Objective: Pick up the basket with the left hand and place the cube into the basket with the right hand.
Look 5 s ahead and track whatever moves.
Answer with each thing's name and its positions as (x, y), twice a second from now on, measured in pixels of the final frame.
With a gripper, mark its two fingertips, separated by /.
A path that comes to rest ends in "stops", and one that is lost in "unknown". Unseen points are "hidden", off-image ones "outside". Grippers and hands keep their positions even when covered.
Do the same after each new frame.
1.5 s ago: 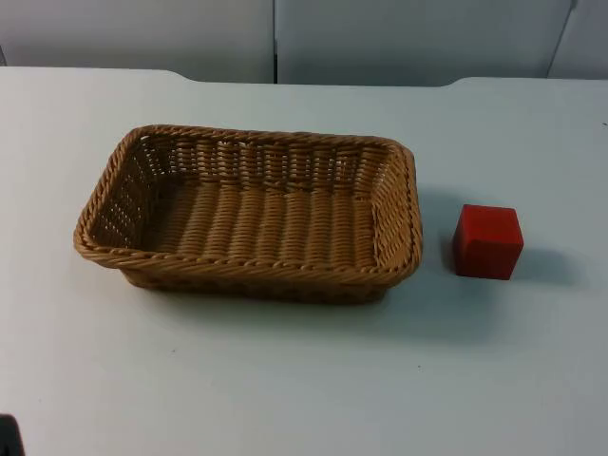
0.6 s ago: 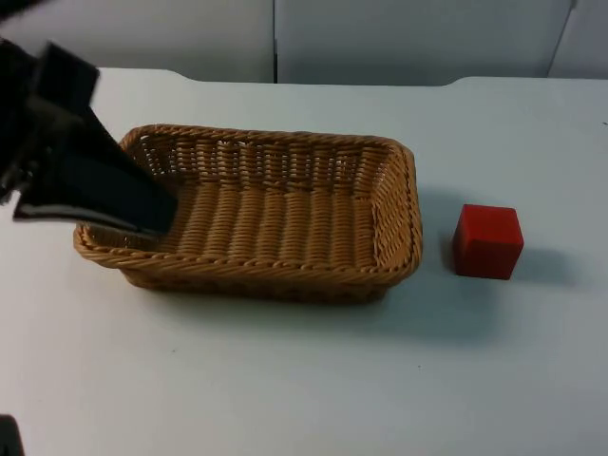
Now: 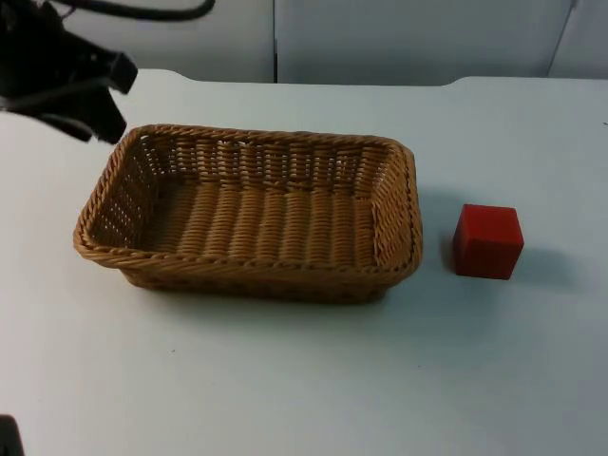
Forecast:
brown wicker basket: (254, 216) (255, 218) (256, 220) (250, 186) (239, 128) (238, 118) (238, 119) (236, 115) (228, 97) (226, 93) (256, 84)
left gripper: (118, 138)/(88, 139) (122, 163)/(97, 162) (126, 188)/(107, 185) (117, 161)/(100, 158) (100, 99)/(84, 96) (98, 89)/(82, 86) (99, 90)/(83, 87) (98, 86)/(82, 83) (93, 70)/(77, 68) (92, 66)/(76, 65) (115, 70)/(98, 68)

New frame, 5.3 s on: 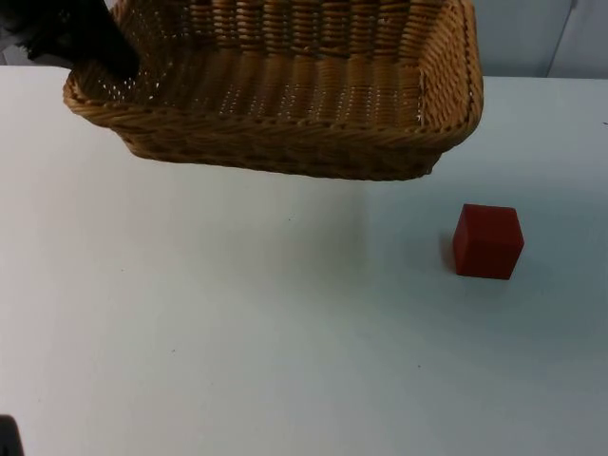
red cube: (487, 241) (487, 241) (487, 241) (487, 241) (487, 241) (487, 241) (492, 237) (499, 229) (531, 90) hidden (363, 0)
right gripper: outside outside outside outside (471, 196)/(573, 212) (463, 204)/(563, 218) (460, 214)/(549, 225) (464, 223)/(538, 231) outside outside outside

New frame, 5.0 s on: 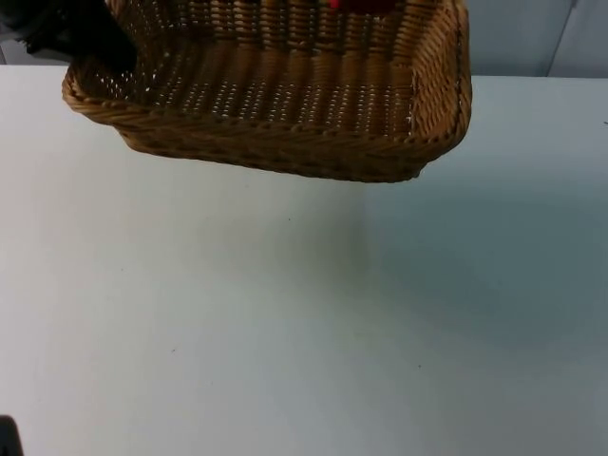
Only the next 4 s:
brown wicker basket: (272, 77) (269, 99) (264, 92) (274, 107) (279, 175) (280, 192) stops
red cube: (363, 0) (334, 104) (329, 97) (337, 115) (334, 182) (332, 199) stops
left gripper: (129, 67)/(112, 66) (130, 73)/(113, 72) (126, 68)/(109, 67) (137, 89)/(120, 88) (162, 151)/(123, 153) outside outside outside outside

